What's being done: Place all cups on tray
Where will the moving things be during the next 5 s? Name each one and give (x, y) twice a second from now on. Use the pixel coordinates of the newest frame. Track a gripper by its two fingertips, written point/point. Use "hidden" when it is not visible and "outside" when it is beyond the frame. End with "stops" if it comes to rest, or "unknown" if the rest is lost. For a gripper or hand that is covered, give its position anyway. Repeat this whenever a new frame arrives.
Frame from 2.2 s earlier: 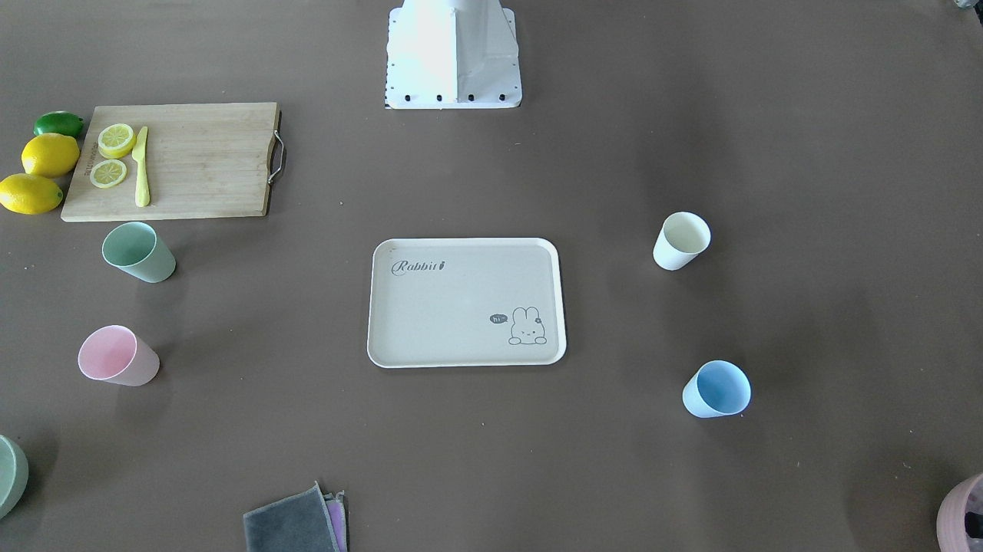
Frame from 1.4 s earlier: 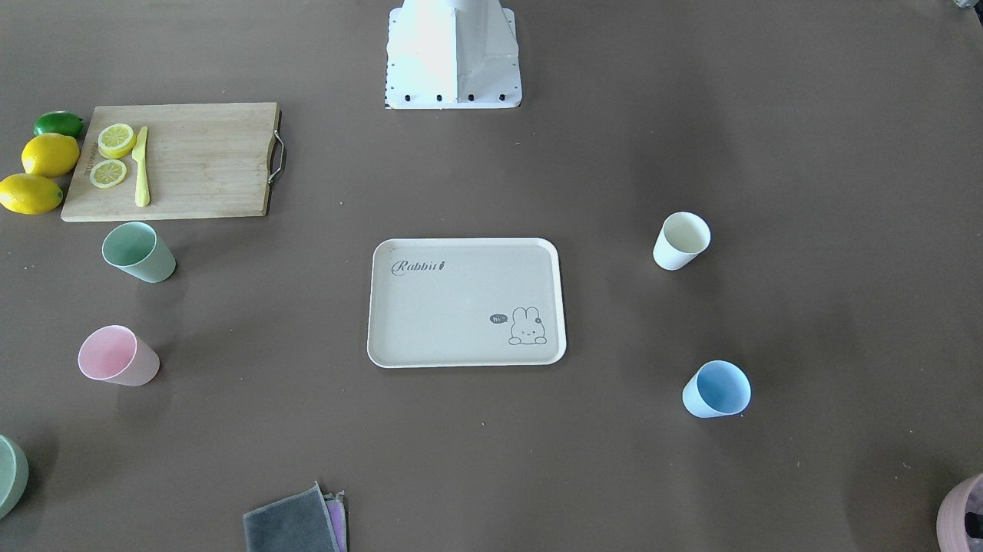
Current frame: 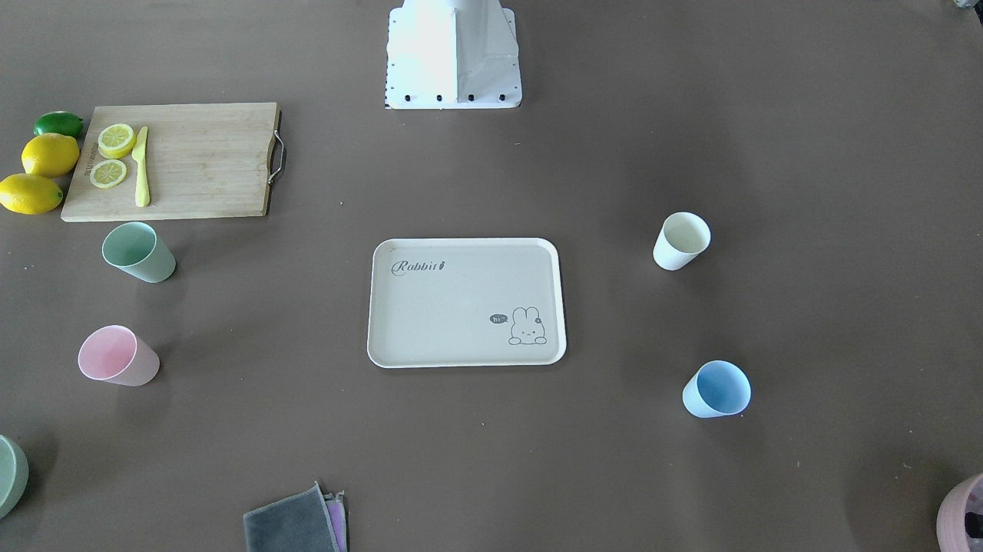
cream cup: (680, 241) (680, 241) (680, 241) (680, 241) (674, 241) (659, 241) (617, 244) (568, 250) (536, 256) (523, 259) (525, 259)
robot's left gripper: outside (937, 187)/(889, 163) (803, 214)/(754, 203) (747, 233)/(699, 225) (731, 248)/(693, 243) (694, 244)/(692, 244) (644, 250)/(643, 250) (574, 256)/(573, 256) (546, 262)/(545, 262) (560, 261)/(540, 259) (715, 236)/(652, 226)
robot's right gripper: outside outside outside outside outside outside outside outside outside (2, 254)/outside (29, 322)/outside

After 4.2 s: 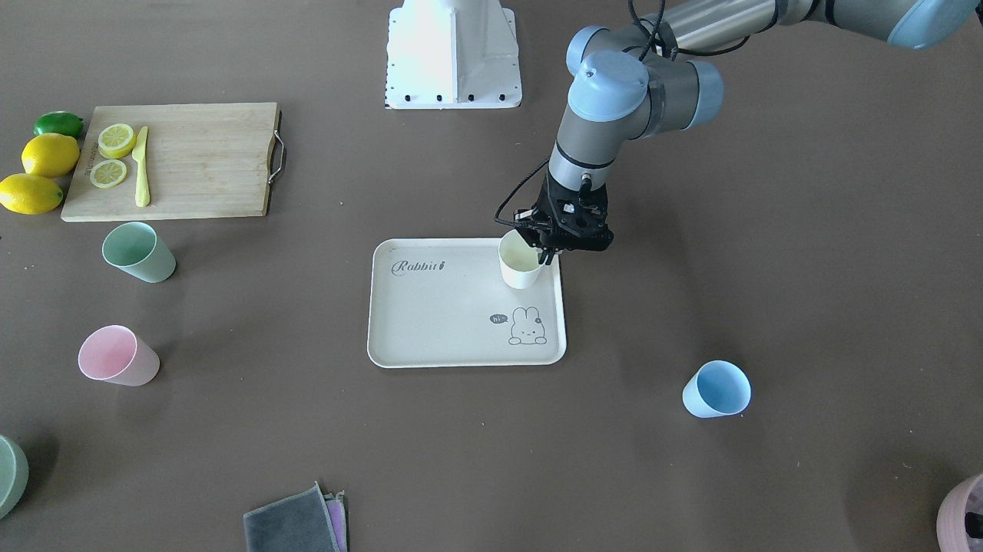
pink cup: (118, 356) (118, 356) (118, 356) (128, 357) (163, 360) (199, 363) (252, 356) (320, 339) (388, 322) (401, 319) (401, 319)
robot's left gripper: (544, 261)/(542, 261) (611, 253)/(569, 248) (797, 233)/(730, 219) (842, 236)/(774, 220) (842, 237)/(774, 222) (840, 246)/(774, 231) (840, 251)/(774, 236) (840, 251)/(773, 236) (839, 251)/(773, 236) (833, 280)/(767, 265) (819, 360)/(753, 351)
robot's right gripper: outside (9, 280)/outside (64, 345)/outside (112, 351)/(58, 354) (109, 352)/(92, 353) (141, 366)/(138, 365) (281, 350)/(278, 350) (383, 313)/(381, 312) (400, 320)/(373, 311) (345, 306)/(284, 291) (194, 254)/(127, 248)

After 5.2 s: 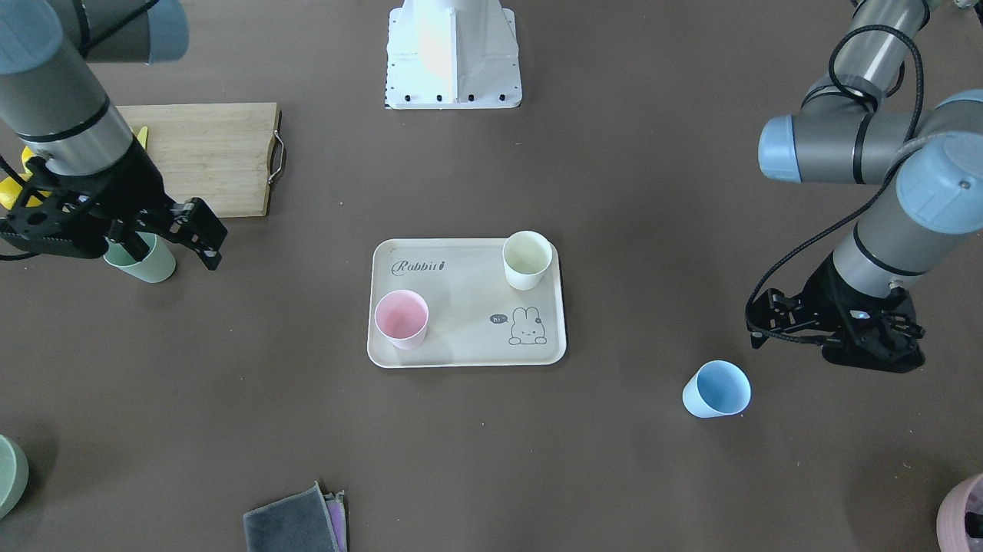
blue cup: (716, 389) (713, 388) (711, 387) (685, 378) (593, 348) (555, 335) (522, 324) stops
green cup: (138, 251) (138, 251) (138, 251) (138, 251) (138, 251) (138, 251) (138, 251) (138, 251) (138, 251) (150, 252) (193, 254)
robot's left gripper: (810, 383)/(746, 377) (791, 403)/(730, 396) (760, 394)/(711, 387) (721, 394)/(719, 394) (629, 362)/(627, 362) (549, 330)/(548, 330) (549, 327)/(533, 325) (654, 332)/(594, 317) (790, 312)/(725, 292) (802, 311)/(737, 290) (802, 311)/(737, 290)
robot's right gripper: (161, 236)/(92, 233) (128, 219)/(57, 219) (124, 218)/(53, 218) (116, 218)/(45, 218) (73, 213)/(0, 216) (56, 221)/outside (54, 222)/outside (56, 227)/outside (93, 239)/(34, 242) (136, 249)/(84, 251) (127, 254)/(120, 255)

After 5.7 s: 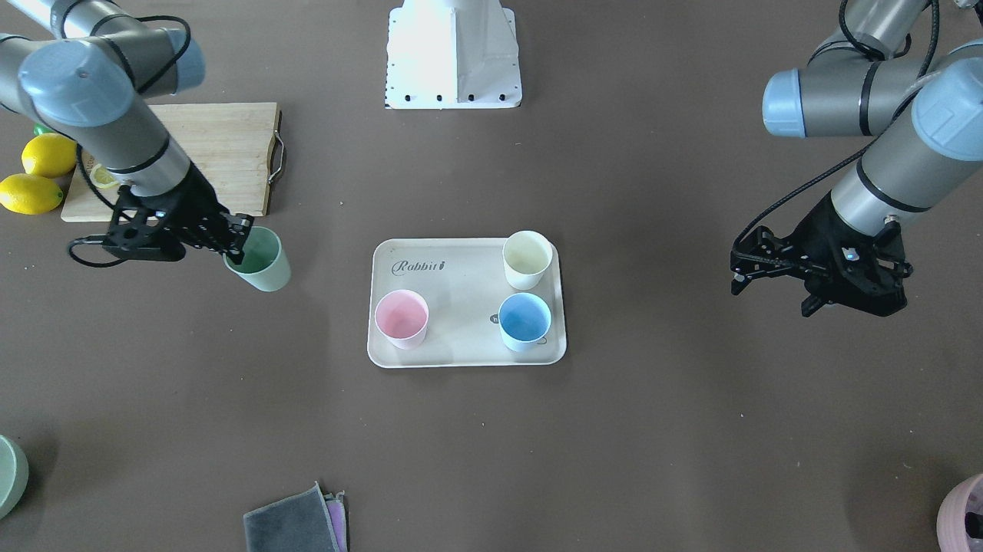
green cup: (256, 258) (363, 255) (390, 259) (408, 263) (418, 265) stops
robot's left gripper: (799, 311)/(735, 290) (798, 311)/(734, 290) (797, 311)/(733, 290) (810, 308)/(746, 288) (946, 274)/(876, 258) outside/(970, 203) outside outside outside stops
robot's right gripper: (257, 258)/(255, 258) (384, 256)/(381, 255) (411, 262)/(397, 259) (360, 277)/(301, 267) (114, 274)/(41, 278) outside outside stops

